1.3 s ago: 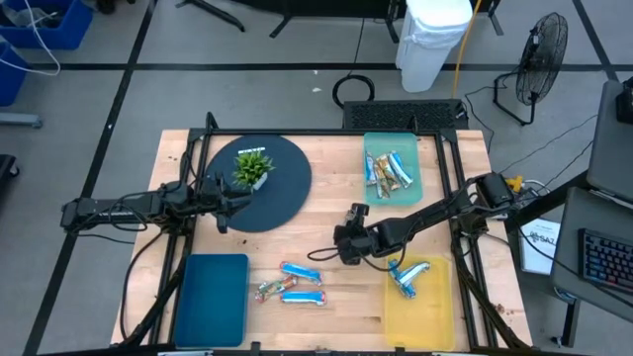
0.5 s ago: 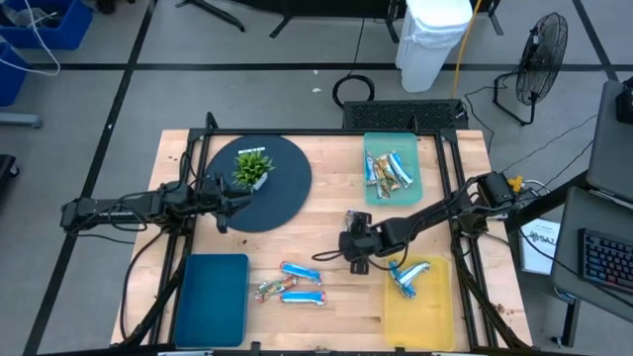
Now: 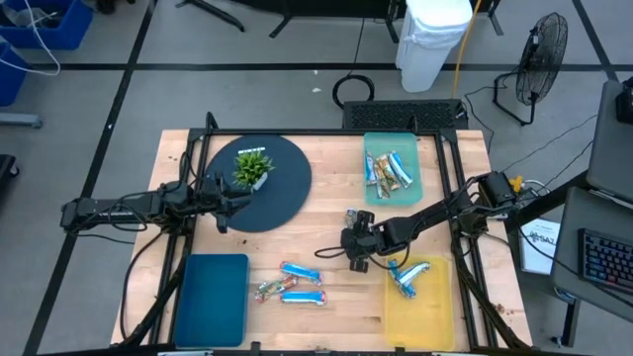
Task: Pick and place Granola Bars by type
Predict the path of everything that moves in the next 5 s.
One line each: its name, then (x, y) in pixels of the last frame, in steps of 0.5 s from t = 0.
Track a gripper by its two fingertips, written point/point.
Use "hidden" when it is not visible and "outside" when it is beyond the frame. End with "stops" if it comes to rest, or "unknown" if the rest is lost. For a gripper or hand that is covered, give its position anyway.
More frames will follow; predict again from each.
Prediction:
dark blue granola bar: (353, 227) (359, 233) (364, 239) (373, 249) (399, 299) (404, 297) (404, 296) hidden hidden hidden hidden
robot's right gripper: (349, 246)/(350, 238) (348, 245)/(348, 244) (350, 253)/(350, 252) (375, 266)/(375, 265) (406, 315)/(406, 315) (410, 312)/(410, 311) (410, 312)/(410, 311) (415, 308)/(415, 307) (428, 291)/(429, 290) (432, 294)/(432, 294) (427, 291)/(427, 291)

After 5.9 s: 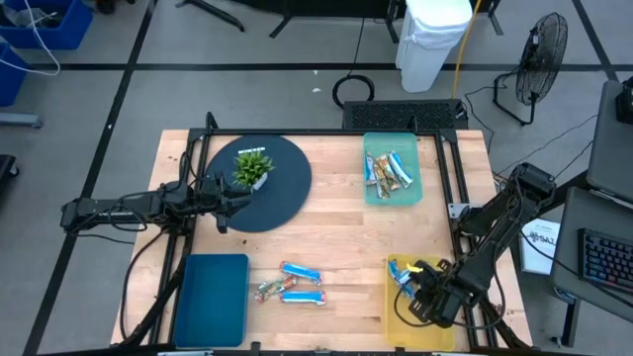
robot's left gripper: (251, 193)/(252, 201) (251, 193)/(252, 201) (251, 193)/(252, 201) (251, 193)/(252, 201) (251, 193)/(252, 201) (251, 193)/(252, 201) (251, 192)/(251, 199) (251, 192)/(251, 200) (264, 213)/(263, 221) (290, 243)/(289, 259) (295, 256)/(292, 272)
robot's right gripper: (420, 296)/(424, 290) (405, 303)/(409, 296) (396, 267)/(397, 260) (388, 237)/(387, 233) (383, 212)/(383, 210) (392, 203)/(392, 203) (396, 201)/(396, 201) stops

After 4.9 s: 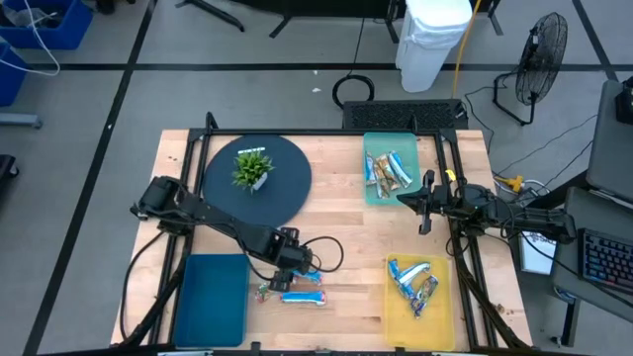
light blue granola bar: (301, 272) (301, 271) (302, 265) (283, 275) (246, 279) (232, 275) (223, 270) (216, 268) stops
robot's left gripper: (296, 255)/(293, 273) (289, 258)/(288, 271) (292, 253)/(292, 254) (281, 261)/(281, 261) (236, 265)/(236, 266) (217, 269)/(217, 269) (198, 265)/(198, 265) (198, 266)/(200, 267) (207, 261)/(208, 262) (250, 268)/(250, 269) (292, 274)/(291, 283)

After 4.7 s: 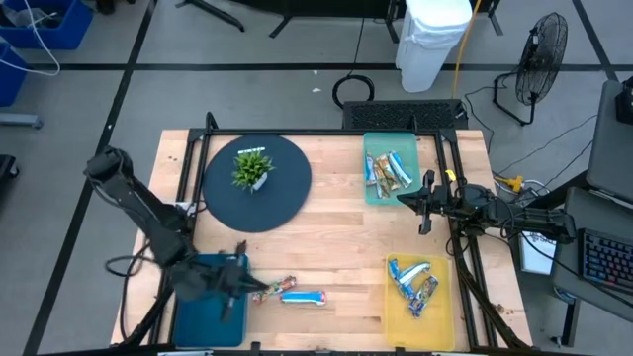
robot's left gripper: (269, 288)/(269, 289) (302, 274)/(300, 291) (309, 290)/(305, 309) (300, 283)/(299, 301) (300, 283)/(299, 301) (299, 286)/(298, 302) (299, 292)/(299, 293) (299, 293)/(299, 293) (299, 293)/(299, 293) (303, 296)/(303, 297) (293, 302)/(293, 303)

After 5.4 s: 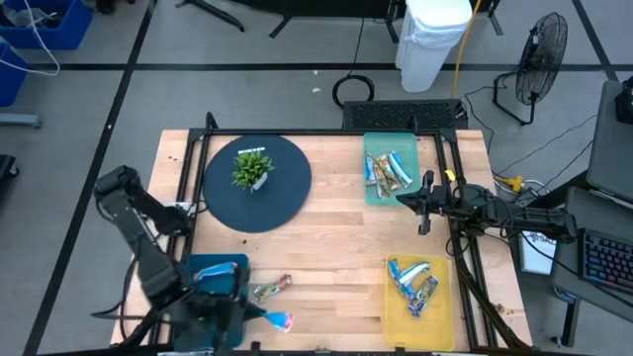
light blue granola bar: (273, 318) (249, 304) (235, 282) (226, 270) (220, 274) (222, 284) (222, 301) stops
robot's left gripper: (267, 314)/(267, 314) (245, 314)/(245, 314) (229, 288)/(229, 288) (226, 281)/(226, 281) (206, 280)/(206, 280) (207, 285)/(208, 286) (212, 294)/(214, 298) (239, 298)/(238, 303) (264, 287)/(263, 292) (281, 293)/(281, 298) (284, 282)/(285, 293)

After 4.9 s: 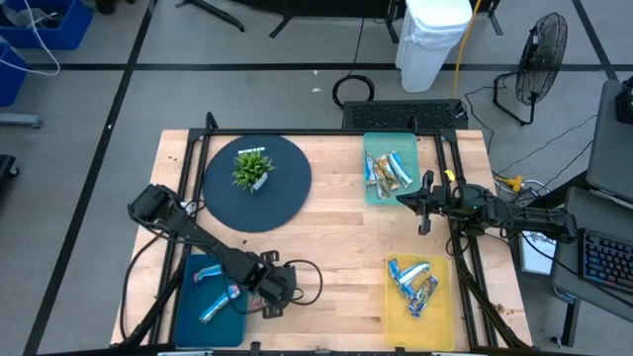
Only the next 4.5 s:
red and green granola bar: (271, 290) (271, 290) (271, 290) (271, 290) (271, 290) (271, 290) (271, 290) hidden (245, 287) (222, 301)
robot's left gripper: (283, 284)/(284, 293) (276, 282)/(277, 294) (274, 274)/(277, 283) (269, 272)/(273, 277) (270, 272)/(273, 279) (271, 271)/(276, 282) (278, 277)/(278, 278) (290, 276)/(290, 277) (253, 272)/(253, 273) (227, 286)/(227, 286)

